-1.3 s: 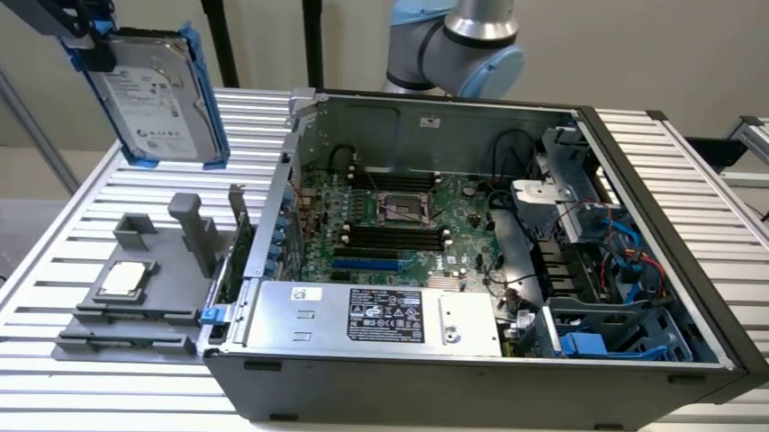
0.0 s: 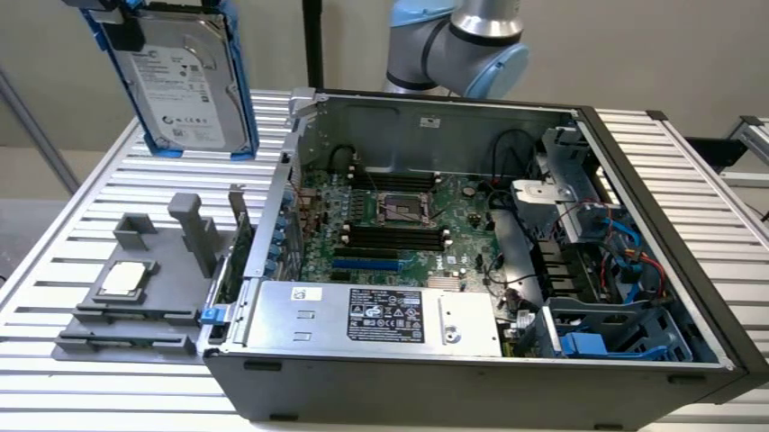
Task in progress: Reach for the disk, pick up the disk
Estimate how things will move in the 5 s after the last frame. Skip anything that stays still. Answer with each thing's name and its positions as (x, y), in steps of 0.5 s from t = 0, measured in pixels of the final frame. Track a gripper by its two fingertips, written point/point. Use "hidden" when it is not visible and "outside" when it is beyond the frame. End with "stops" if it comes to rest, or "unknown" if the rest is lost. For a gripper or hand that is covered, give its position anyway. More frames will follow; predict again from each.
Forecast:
hard disk in blue caddy: (183, 80) (200, 79) (218, 78) (238, 79) (262, 82) (287, 84) (315, 88) (344, 94) (372, 100) (402, 106) (433, 112)
gripper: (142, 33)/(132, 46) (159, 28)/(150, 42) (179, 25)/(170, 38) (201, 25)/(193, 39) (226, 27)/(219, 42) (251, 32)/(246, 47) (279, 37)/(274, 52) (307, 42)/(303, 58) (336, 48)/(334, 64) (365, 53)/(365, 70) (395, 60)/(397, 78)

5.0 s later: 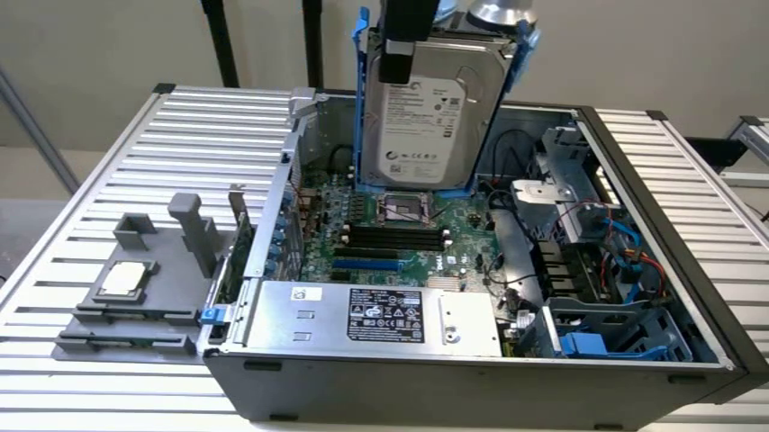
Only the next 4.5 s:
hard disk in blue caddy: (433, 112) (465, 119) (497, 128) (529, 137) (561, 146) (595, 156) (631, 167) (661, 179) (693, 196) (722, 212)
gripper: (395, 60)/(397, 78) (427, 67)/(430, 85) (459, 75)/(464, 94) (493, 83)/(500, 103) (526, 92)/(535, 112) (560, 101)/(571, 123) (593, 112)/(606, 135) (625, 125)/(640, 149) (658, 139)/(675, 165) (688, 154)/(708, 182)

